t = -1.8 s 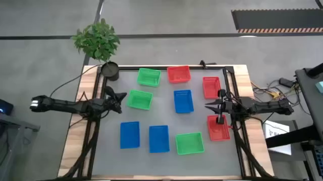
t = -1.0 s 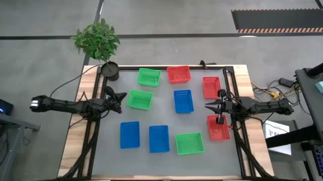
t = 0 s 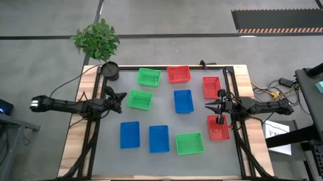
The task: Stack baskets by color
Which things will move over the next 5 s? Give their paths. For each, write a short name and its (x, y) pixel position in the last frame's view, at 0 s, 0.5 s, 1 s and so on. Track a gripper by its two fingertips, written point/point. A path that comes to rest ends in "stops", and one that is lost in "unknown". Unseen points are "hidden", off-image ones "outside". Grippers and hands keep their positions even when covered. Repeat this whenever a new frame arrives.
robot's left gripper: (127, 94)/(127, 94) (127, 94)/(127, 94) (127, 94)/(127, 94) (130, 96)/(130, 96) (128, 93)/(128, 93) (129, 93)/(129, 93) (141, 96)/(141, 96) (153, 110)/(153, 110) (142, 115)/(142, 115) (141, 115)/(141, 115) (142, 107)/(142, 113)
robot's right gripper: (205, 107)/(205, 106) (205, 107)/(205, 106) (205, 103)/(206, 102) (205, 103)/(205, 102) (207, 102)/(206, 101) (211, 105)/(210, 104) (215, 103)/(214, 101) (221, 102)/(221, 100) (219, 104)/(219, 102) (217, 105)/(217, 103) (216, 105)/(216, 104)

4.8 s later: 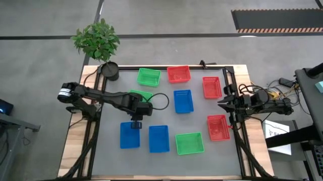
green plastic basket: (140, 100) (140, 100) (140, 100) (140, 100) (140, 100) (142, 100) (150, 92) (152, 77) (151, 75) (150, 74) (149, 73)
robot's left gripper: (141, 112)/(141, 115) (141, 106)/(140, 111) (142, 105)/(141, 110) (141, 106)/(140, 111) (141, 107)/(140, 111) (142, 108)/(142, 108) (153, 100)/(153, 100) (152, 83)/(152, 83) (151, 80)/(151, 80) stops

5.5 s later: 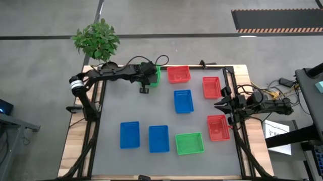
robot's left gripper: (150, 79)/(150, 79) (150, 79)/(150, 79) (150, 82)/(150, 82) (150, 80)/(150, 83) (155, 85)/(155, 88) (167, 108)/(167, 112) (170, 116)/(170, 120) (162, 102)/(163, 106) (156, 98)/(157, 101) (155, 98)/(156, 101) (155, 95)/(156, 99)
robot's right gripper: (214, 107)/(213, 106) (214, 107)/(213, 106) (214, 107)/(213, 106) (214, 107)/(213, 106) (213, 107)/(213, 106) (213, 107)/(213, 106) (208, 109)/(208, 108) (202, 110)/(201, 109) (198, 109)/(197, 109) (206, 110)/(206, 109) (208, 109)/(209, 106)

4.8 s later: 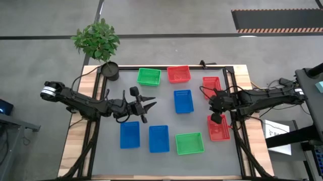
red plastic basket: (212, 87) (212, 87) (212, 87) (212, 87) (212, 87) (212, 87) (212, 88) (215, 88) (210, 89) (208, 107) (214, 117)
robot's right gripper: (209, 109)/(209, 108) (203, 106)/(204, 102) (200, 105)/(201, 99) (208, 101)/(207, 96) (211, 101)/(210, 96) (210, 98)/(209, 93) (208, 99)/(208, 97) (210, 97)/(210, 97) (207, 101)/(207, 101) (206, 121)/(206, 121) (219, 140)/(219, 140)

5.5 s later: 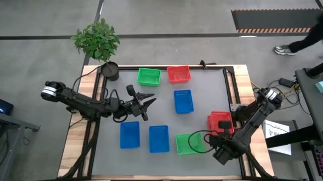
robot's left gripper: (154, 94)/(156, 98) (154, 94)/(156, 98) (154, 94)/(156, 98) (154, 94)/(156, 98) (154, 95)/(156, 98) (160, 111)/(160, 114) (164, 120)/(165, 123) (159, 143)/(158, 147) (160, 152)/(160, 155) (161, 149)/(161, 156) (162, 149)/(162, 154)
robot's right gripper: (221, 140)/(221, 140) (220, 141)/(220, 141) (221, 140)/(221, 140) (221, 142)/(221, 139) (210, 142)/(211, 138) (197, 133)/(197, 132) (193, 130)/(193, 129) (196, 123)/(196, 122) (202, 119)/(202, 118) stops

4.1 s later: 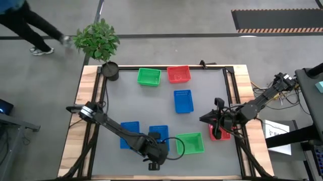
blue plastic basket: (159, 139) (159, 138) (159, 138) (159, 135) (152, 131) (143, 131) (133, 131) (126, 132) stops
robot's left gripper: (161, 152)/(161, 155) (161, 148)/(161, 155) (162, 149)/(162, 153) (161, 147)/(161, 147) (155, 144)/(155, 144) (137, 144)/(137, 144) (131, 144)/(131, 144) stops

